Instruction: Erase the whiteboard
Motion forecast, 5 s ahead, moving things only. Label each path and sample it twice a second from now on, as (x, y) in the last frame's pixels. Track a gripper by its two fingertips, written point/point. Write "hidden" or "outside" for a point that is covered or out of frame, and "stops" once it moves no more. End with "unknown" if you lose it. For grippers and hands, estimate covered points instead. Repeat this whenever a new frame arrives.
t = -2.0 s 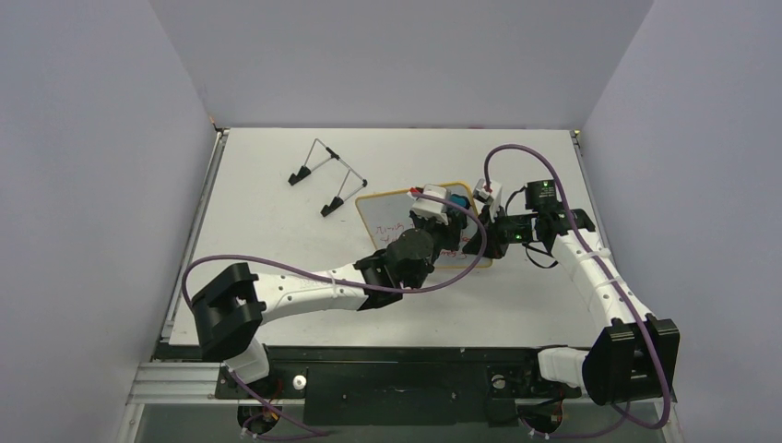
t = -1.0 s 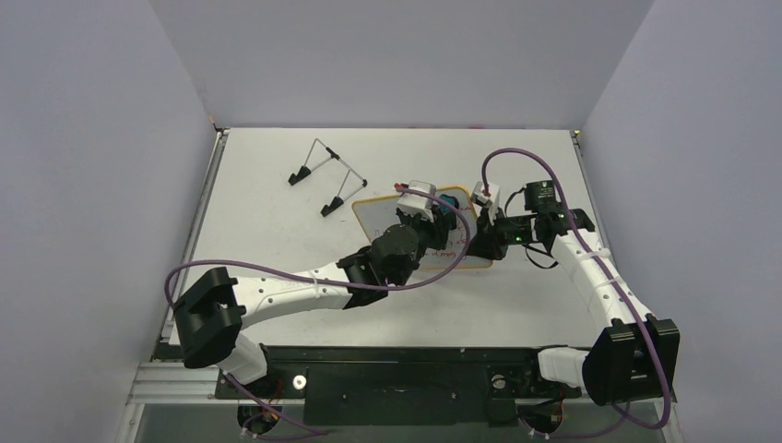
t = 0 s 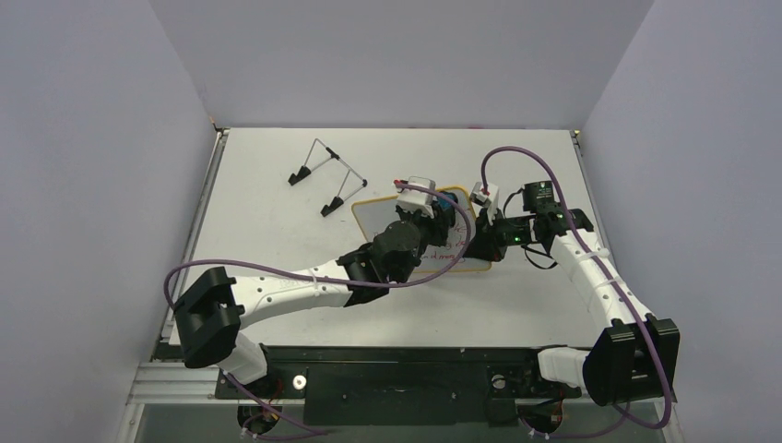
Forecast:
blue and black eraser: (446, 202) (452, 212) (458, 222) (463, 226) (465, 205) (473, 208) (464, 223) (454, 214) (446, 196) (452, 203) (464, 218)
robot's left gripper: (440, 204)/(448, 206) (455, 208)/(463, 210) (462, 220)/(469, 223) (456, 232)/(463, 235) (459, 209)/(466, 213) (470, 216)/(476, 220) (457, 228)/(464, 232) (443, 222)/(450, 225) (440, 200)/(448, 203) (452, 204)/(459, 207) (464, 226)/(471, 229)

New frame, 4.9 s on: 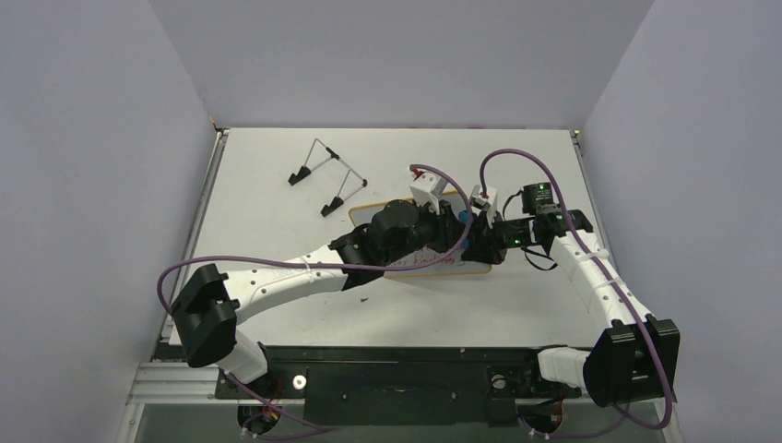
blue and black eraser: (464, 218) (450, 204) (432, 217) (410, 222) (414, 214) (455, 221) hidden hidden hidden hidden hidden
robot's left gripper: (465, 226)/(471, 229) (449, 211)/(455, 214) (439, 215)/(446, 217) (391, 223)/(398, 223) (414, 224)/(421, 226) (453, 214)/(460, 217) (443, 212)/(451, 216) (445, 211)/(453, 214) (448, 211)/(455, 215) (451, 211)/(459, 215) (455, 214)/(462, 219)

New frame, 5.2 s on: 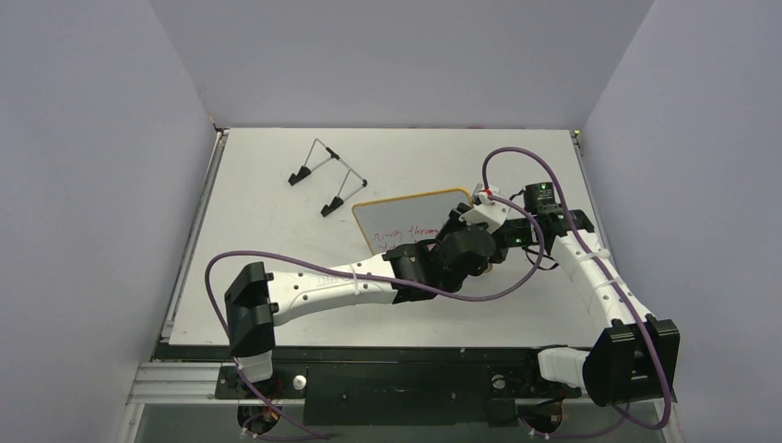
blue and black eraser: hidden hidden (401, 204) (365, 219) (336, 214) hidden hidden hidden hidden (358, 255) (358, 255)
robot's left gripper: (458, 219)/(466, 224) (445, 226)/(452, 230) (393, 206)/(401, 207) (361, 223)/(368, 223) (330, 220)/(337, 218) (331, 236)/(337, 235) (333, 272)/(340, 270) (327, 258)/(343, 255) (353, 209)/(368, 216) (378, 188)/(384, 210) (389, 219)/(389, 222)
robot's right gripper: (463, 255)/(464, 254) (462, 255)/(463, 254) (461, 257)/(462, 255) (462, 255)/(463, 253) (461, 255)/(462, 254) (465, 242)/(466, 240) (469, 239)/(471, 238) (468, 242)/(469, 241) (466, 245)/(467, 243) stops

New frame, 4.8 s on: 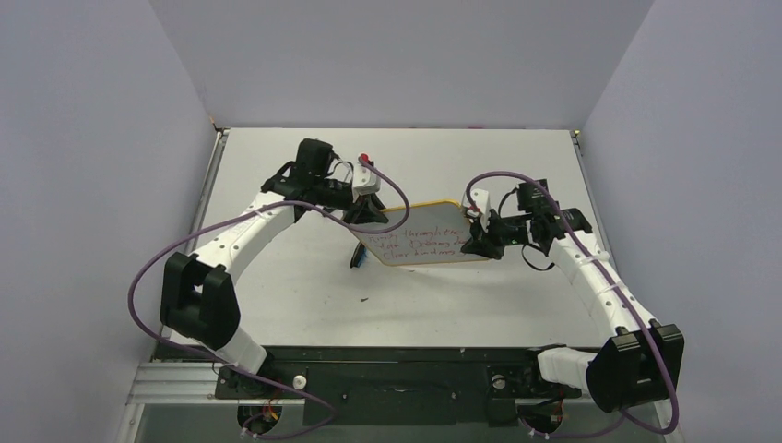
yellow-framed whiteboard: (419, 234) (414, 228) (421, 228) (424, 229) (429, 231) (435, 230) (440, 222) stops
robot's left gripper: (389, 214)/(389, 218) (391, 215)/(391, 218) (397, 218)/(397, 221) (398, 217)/(398, 220) (400, 213)/(399, 218) (357, 166)/(365, 176) (340, 243)/(355, 246) (337, 260)/(355, 263) (362, 254)/(364, 255) (350, 248)/(352, 248) (334, 242)/(345, 243)
robot's right gripper: (462, 250)/(462, 247) (462, 250)/(465, 234) (456, 233)/(458, 218) (450, 216)/(453, 205) (446, 215)/(447, 213) (462, 218)/(463, 217) (465, 209)/(466, 208) stops

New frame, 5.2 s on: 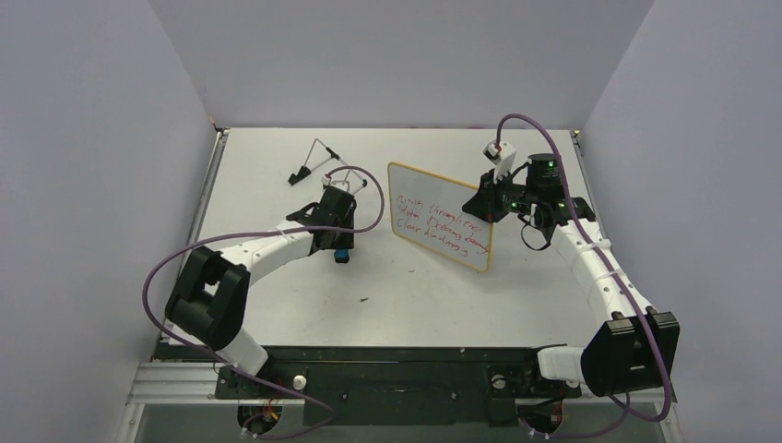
yellow-framed whiteboard: (441, 217) (440, 217) (439, 217) (435, 218) (426, 222) (414, 227) (411, 235) stops
blue and black eraser: (342, 252) (341, 252) (343, 253) (362, 240) (376, 214) (359, 203) (358, 212) (363, 215) (368, 220) (364, 222) (354, 217)
robot's left gripper: (333, 242)/(347, 242) (333, 248)/(347, 248) (338, 249)/(343, 249) (372, 241)/(377, 242) (381, 219)/(386, 220) (357, 209)/(362, 211) (354, 219)/(359, 221) (358, 216)/(363, 219) (348, 224)/(354, 226) (364, 228)/(370, 230) (352, 222)/(357, 224)
robot's right gripper: (464, 207)/(465, 206) (464, 207)/(465, 206) (464, 207)/(465, 206) (458, 210)/(459, 209) (452, 213)/(453, 212) (442, 219)/(443, 218) (442, 228)/(442, 227) (442, 235)/(443, 234) stops

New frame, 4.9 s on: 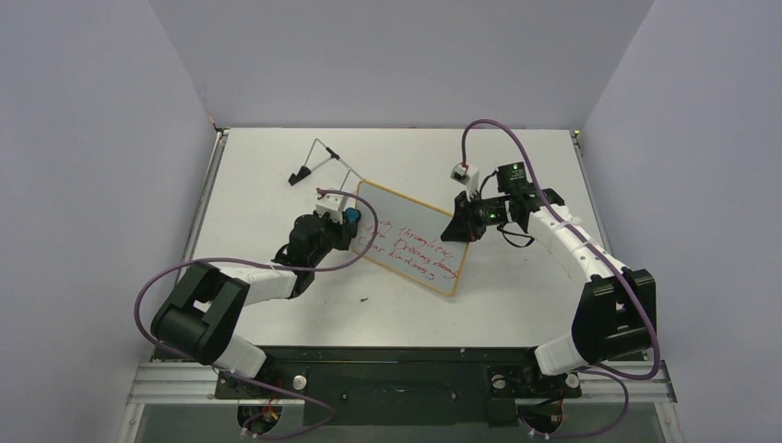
yellow-framed whiteboard: (411, 237) (411, 237) (411, 237) (409, 240) (406, 248) stops
blue and black eraser: (352, 217) (370, 223) (367, 227) (365, 232) (364, 239) (361, 242) (354, 239) (355, 240) (342, 235) (347, 236) (360, 239)
robot's left gripper: (350, 221)/(355, 223) (367, 228)/(372, 230) (373, 236)/(378, 239) (360, 237)/(365, 239) (352, 232)/(357, 234) (362, 252)/(366, 255) (349, 247)/(354, 250) (362, 253)/(367, 256) (345, 244)/(351, 246) (338, 241)/(343, 243) (362, 243)/(367, 245)
robot's right gripper: (442, 238)/(443, 237) (442, 238)/(443, 237) (443, 240)/(444, 239) (442, 240)/(443, 239) (435, 252)/(436, 251) stops

